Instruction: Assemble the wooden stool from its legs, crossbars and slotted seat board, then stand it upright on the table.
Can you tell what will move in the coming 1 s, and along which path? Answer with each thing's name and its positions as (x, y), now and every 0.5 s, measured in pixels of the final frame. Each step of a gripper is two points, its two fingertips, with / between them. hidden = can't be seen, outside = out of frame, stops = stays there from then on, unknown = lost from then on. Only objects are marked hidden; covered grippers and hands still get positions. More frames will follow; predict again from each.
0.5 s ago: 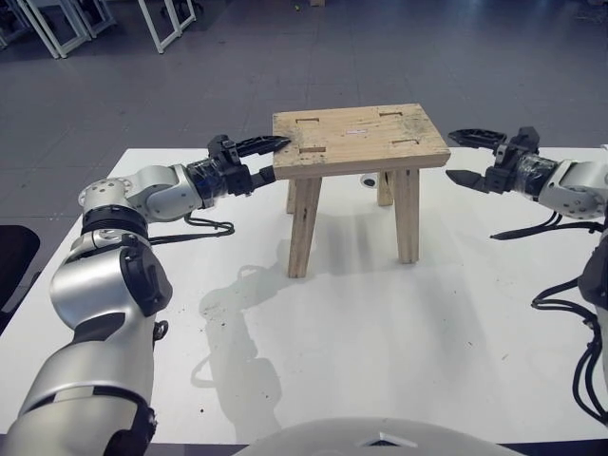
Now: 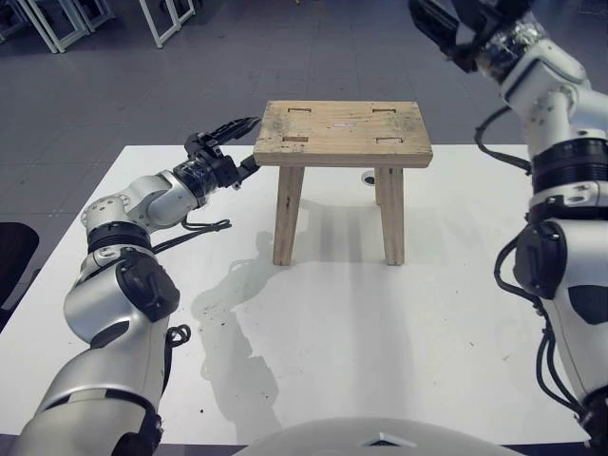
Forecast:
left gripper: (260, 119)/(264, 156) (157, 76)/(175, 104) (240, 127)/(243, 140)
right gripper: (445, 0)/(410, 0) (398, 78)/(358, 96) (498, 77)/(447, 81)

